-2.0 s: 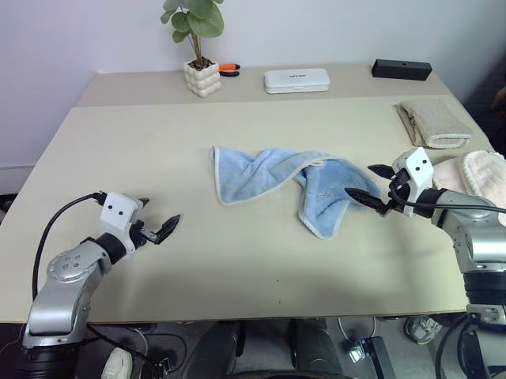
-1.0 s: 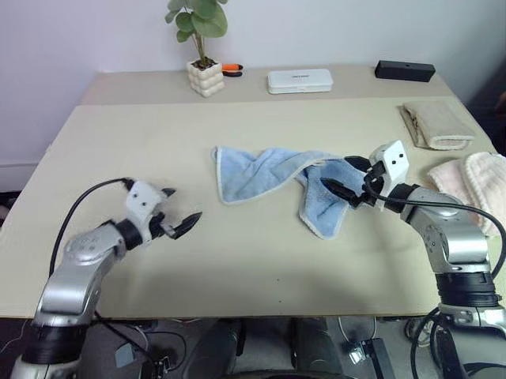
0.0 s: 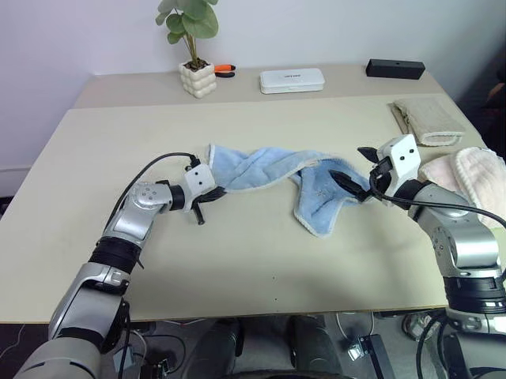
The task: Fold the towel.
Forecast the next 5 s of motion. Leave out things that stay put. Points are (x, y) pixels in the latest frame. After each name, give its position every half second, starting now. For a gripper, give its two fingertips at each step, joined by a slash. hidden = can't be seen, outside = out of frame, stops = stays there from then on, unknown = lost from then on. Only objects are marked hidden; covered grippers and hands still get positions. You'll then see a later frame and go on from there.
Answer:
light blue towel: (293, 182) (290, 184) (286, 175) (272, 129) (250, 106) (245, 163) (240, 197) stops
left gripper: (225, 189)/(226, 192) (209, 189)/(211, 192) (195, 174)/(198, 177) (164, 105)/(167, 108) (129, 112)/(132, 116) (129, 170)/(133, 172) (134, 199)/(139, 203) (133, 189)/(145, 193) (104, 183)/(130, 183) (235, 190)/(252, 216) (235, 195)/(253, 220)
right gripper: (357, 148)/(329, 171) (366, 166)/(344, 181) (365, 162)/(358, 165) (374, 93)/(372, 96) (360, 92)/(357, 97) (348, 140)/(345, 146) (334, 167)/(331, 174) (336, 162)/(328, 173) (369, 155)/(345, 178) (347, 222)/(325, 223) (324, 195)/(319, 186)

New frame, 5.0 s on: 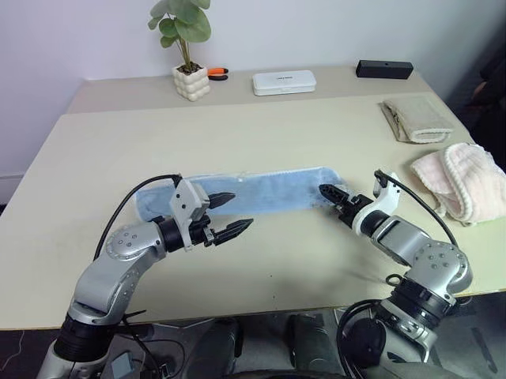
light blue towel: (241, 195) (253, 195) (267, 196) (258, 197) (258, 197) (258, 197) (234, 195) (210, 193) (198, 192) (210, 193) (223, 195)
left gripper: (235, 195)/(253, 220) (227, 187)/(246, 210) (221, 179)/(240, 201) (217, 185)/(237, 205) (185, 202)/(209, 213) (186, 226)/(215, 234) (160, 203)/(180, 207) (133, 180)/(144, 181) (125, 159)/(129, 158) (156, 156)/(167, 161) (188, 153)/(205, 164)
right gripper: (324, 195)/(319, 186) (333, 185)/(330, 184) (340, 174)/(337, 176) (296, 199)/(289, 212) (305, 182)/(302, 186) (300, 184)/(293, 193) (295, 180)/(286, 194) (290, 176)/(278, 195) (287, 173)/(273, 197) (286, 174)/(276, 190) (285, 175)/(280, 183)

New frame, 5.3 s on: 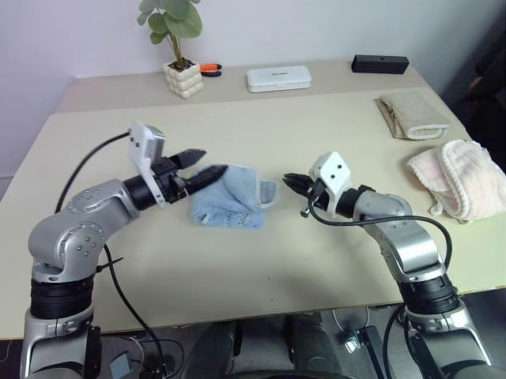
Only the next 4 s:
light blue towel: (230, 196) (227, 201) (227, 201) (227, 199) (251, 188) (317, 161) (357, 148) (360, 153) (360, 153)
left gripper: (206, 152)/(228, 166) (205, 183)/(217, 190) (192, 195)/(204, 202) (183, 195)/(195, 204) (189, 197)/(201, 207) (201, 190)/(213, 200) (209, 187)/(220, 197) (189, 183)/(201, 192) (150, 171)/(164, 178)
right gripper: (284, 175)/(282, 179) (256, 191)/(253, 193) (267, 194)/(253, 205) (253, 203)/(242, 209) (255, 201)/(254, 198) (323, 172)/(327, 166) (364, 157)/(368, 149) (384, 149)/(381, 142) (405, 128)/(368, 130)

